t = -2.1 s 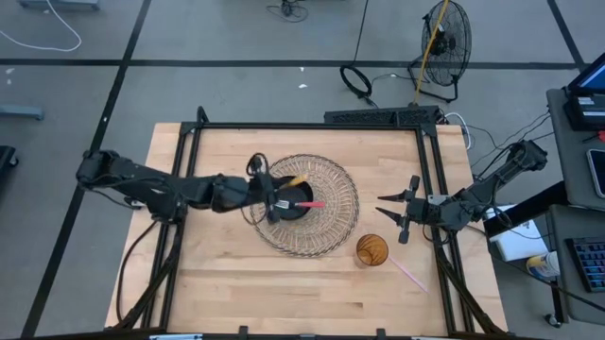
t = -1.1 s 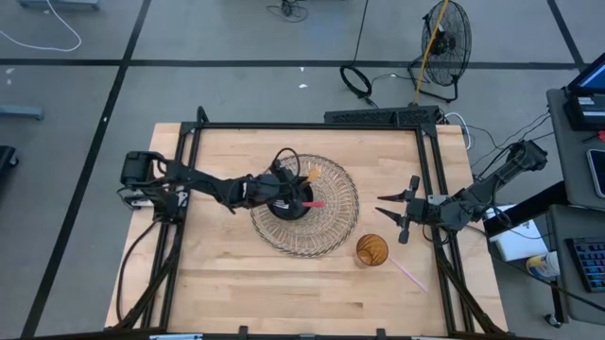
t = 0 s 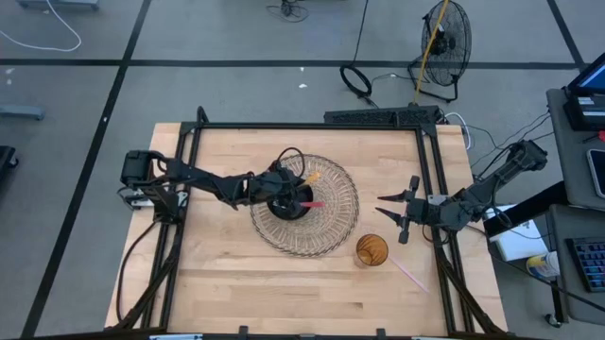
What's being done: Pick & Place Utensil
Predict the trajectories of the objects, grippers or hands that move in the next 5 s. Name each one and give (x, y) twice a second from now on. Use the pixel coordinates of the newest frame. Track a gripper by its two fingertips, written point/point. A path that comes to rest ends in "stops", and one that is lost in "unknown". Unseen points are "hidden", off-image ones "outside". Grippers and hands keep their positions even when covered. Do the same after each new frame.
amber cup: (372, 251) (372, 251) (372, 251) (372, 251) (372, 251) (372, 251) (372, 251) (373, 250) (373, 250) (371, 249) (366, 239)
robot's left gripper: (305, 181)/(307, 185) (304, 181)/(307, 186) (301, 179)/(303, 186) (272, 212)/(272, 220) (265, 223)/(266, 231) stops
robot's right gripper: (376, 207)/(378, 198) (376, 207)/(378, 198) (376, 207)/(378, 198) (375, 212)/(376, 202) (368, 223)/(369, 214) (373, 236)/(374, 227) (374, 240)/(375, 232) (371, 238)/(372, 231) (370, 236)/(370, 235) (368, 237)/(368, 236) (367, 225)/(367, 224)

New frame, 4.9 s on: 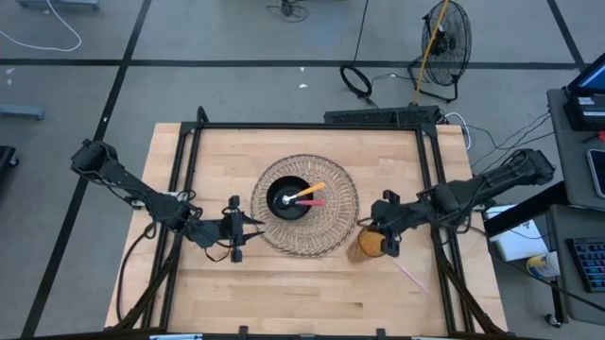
amber cup: (367, 246) (361, 213) (353, 204) (345, 194) (338, 187) stops
robot's right gripper: (368, 229)/(368, 228) (364, 197)/(364, 196) (353, 173)/(353, 172) (344, 170)/(344, 169) (339, 169)/(339, 169) (340, 175)/(341, 175) (339, 177)/(339, 175) (336, 174)/(337, 170) (339, 171)/(340, 167) (357, 176)/(358, 171) (370, 215)/(372, 209)

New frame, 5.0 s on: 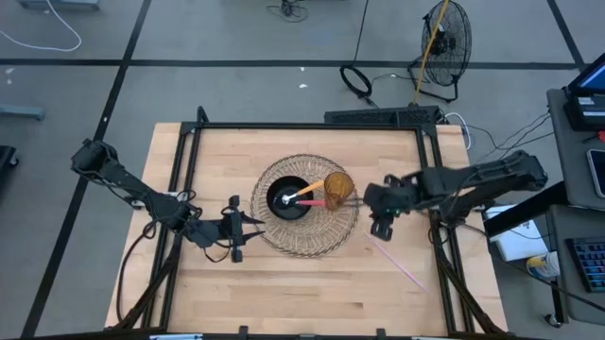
pink straw: (396, 262) (396, 262) (396, 262) (396, 262) (396, 262) (396, 262) (397, 261) (399, 259) (401, 256) (402, 254) (404, 239)
robot's right gripper: (370, 215)/(372, 209) (379, 234)/(384, 227) (377, 243)/(384, 235) (375, 244)/(381, 236) (376, 247)/(383, 239) (377, 247)/(384, 239) (381, 244)/(385, 240) (389, 241)/(391, 240) (395, 241)/(395, 241) (392, 237)/(393, 237) (387, 220)/(387, 220)

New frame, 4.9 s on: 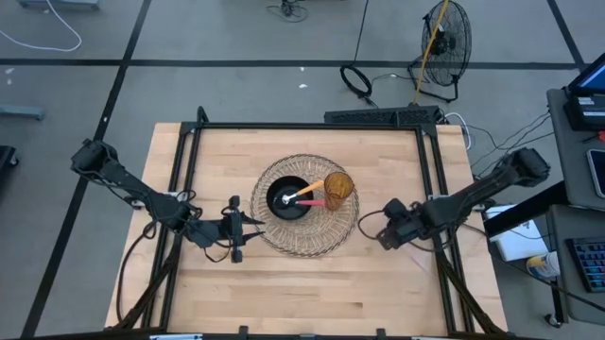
pink straw: (404, 245) (405, 225) (397, 205) (386, 184) (376, 164) (354, 165) (344, 174) (343, 180) (343, 185) stops
robot's right gripper: (389, 225)/(389, 225) (384, 209)/(384, 209) (378, 197)/(378, 197) (378, 172)/(378, 172) (379, 152)/(379, 152) (359, 153)/(359, 153) (345, 161)/(345, 161) (337, 168)/(337, 168) (345, 169)/(345, 169) stops

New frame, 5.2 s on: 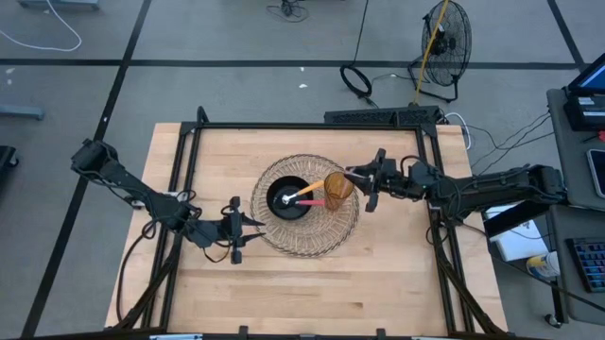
robot's left gripper: (265, 225)/(266, 233) (267, 225)/(267, 233) (265, 193)/(268, 201) (275, 175)/(276, 183) (252, 172)/(253, 180) (242, 179)/(244, 186) (242, 184)/(243, 191) (235, 179)/(236, 187) (233, 184)/(234, 191) (236, 193)/(236, 200) (237, 195)/(236, 203)
robot's right gripper: (344, 173)/(346, 167) (356, 166)/(358, 156) (386, 180)/(386, 168) (386, 187)/(385, 176) (384, 189)/(385, 178) (380, 194)/(380, 185) (377, 199)/(377, 189) (380, 202)/(379, 192) stops

